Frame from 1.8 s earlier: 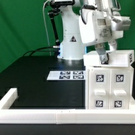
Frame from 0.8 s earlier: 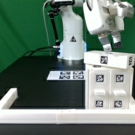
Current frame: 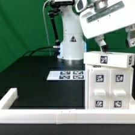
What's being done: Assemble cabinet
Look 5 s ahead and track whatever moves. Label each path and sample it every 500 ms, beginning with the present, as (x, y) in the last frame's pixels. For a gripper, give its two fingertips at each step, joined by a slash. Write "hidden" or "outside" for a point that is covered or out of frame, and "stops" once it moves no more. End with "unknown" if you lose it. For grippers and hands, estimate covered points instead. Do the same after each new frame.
white cabinet body with doors: (109, 90) (109, 90) (109, 90) (109, 90) (109, 90) (108, 90) (107, 90) (109, 91) stops
gripper: (106, 51)/(129, 47) (101, 51)/(133, 45) (100, 53)/(131, 47) (100, 55)/(125, 50) (100, 59)/(120, 54) (100, 60)/(115, 57) (96, 61)/(114, 57) (98, 60)/(120, 58) (99, 60)/(119, 58) (102, 60)/(116, 58) (108, 59)/(113, 59)

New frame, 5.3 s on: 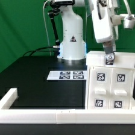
white cabinet top: (111, 60) (109, 61) (108, 61) stops
white cabinet body with doors: (110, 89) (109, 90) (108, 90) (108, 90) (108, 90) (108, 90) (108, 90) (108, 90) (108, 90) (108, 90) (107, 91)
gripper: (113, 58)/(112, 59) (114, 58)/(110, 60) (116, 50)/(113, 50) (112, 51)/(122, 48) (109, 51)/(134, 47) (102, 53)/(134, 46) (100, 53)/(130, 47) (102, 54)/(124, 48) (104, 58)/(115, 53) (104, 63)/(111, 58) (103, 62)/(111, 58)

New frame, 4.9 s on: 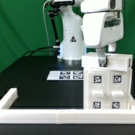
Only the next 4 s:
gripper: (104, 62)/(111, 58) (99, 62)/(115, 59) (97, 61)/(118, 60) (95, 61)/(117, 60) (98, 61)/(117, 61) (102, 61)/(118, 61) (106, 60)/(114, 61) (109, 60)/(110, 62) (109, 57)/(111, 59)

